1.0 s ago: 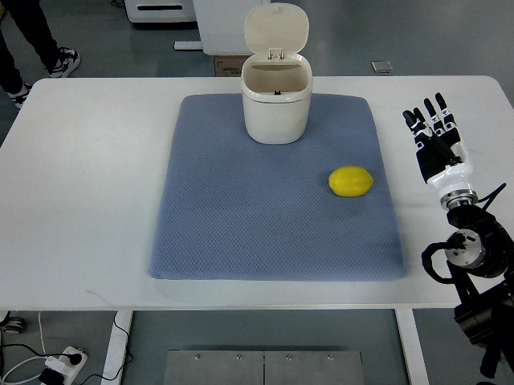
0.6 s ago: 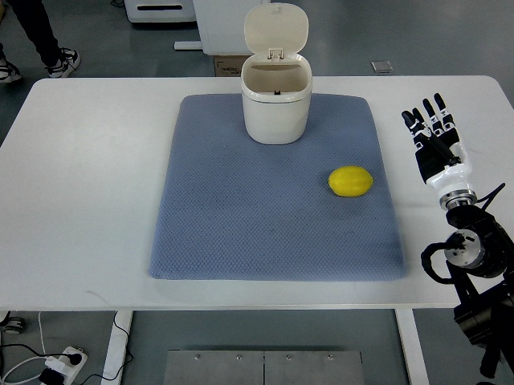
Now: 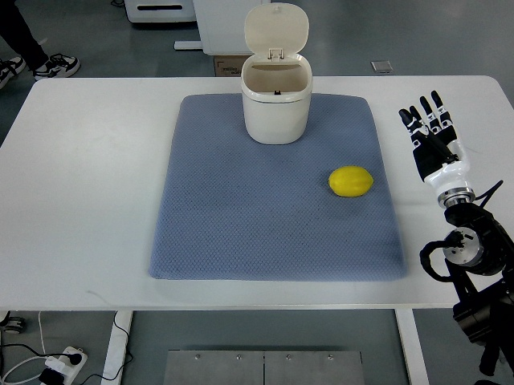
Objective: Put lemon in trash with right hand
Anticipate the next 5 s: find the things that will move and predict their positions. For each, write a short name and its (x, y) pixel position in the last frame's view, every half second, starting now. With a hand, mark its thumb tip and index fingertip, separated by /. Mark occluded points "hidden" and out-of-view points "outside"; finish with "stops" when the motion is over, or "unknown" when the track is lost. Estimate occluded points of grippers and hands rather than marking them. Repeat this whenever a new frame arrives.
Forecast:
yellow lemon: (351, 181) (351, 181) (351, 181) (351, 181) (351, 181) (351, 181) (351, 181) (351, 181) (352, 179) (353, 173) (367, 116)
black and white five-fingered robot hand: (402, 111)/(434, 91) (401, 110)/(431, 92) (400, 109)/(429, 92) (390, 121)/(421, 96) (378, 147)/(408, 109) (367, 173)/(396, 123) (353, 188)/(379, 134) (346, 196)/(370, 145) (347, 194)/(359, 157) (348, 186)/(357, 157) (361, 130)/(371, 98)

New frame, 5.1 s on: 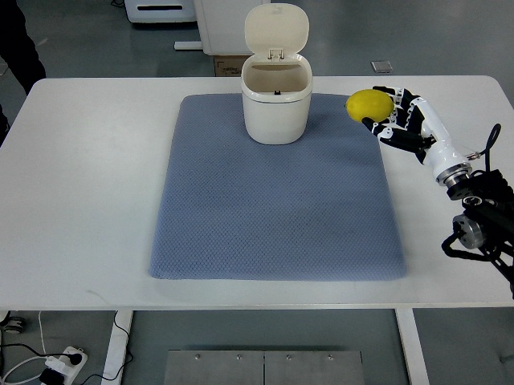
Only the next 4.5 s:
yellow lemon: (369, 106) (350, 53) (318, 44) (306, 54) (294, 64) (287, 70) hidden hidden hidden hidden
black and white five-fingered robot hand: (363, 120)/(373, 88) (344, 70)/(352, 33) (313, 61)/(318, 23) (301, 70)/(305, 33) (290, 80)/(293, 43) (282, 91)/(290, 40) (290, 97)/(307, 23) (314, 85)/(337, 19) (344, 70)/(378, 20) (381, 71)/(420, 45)

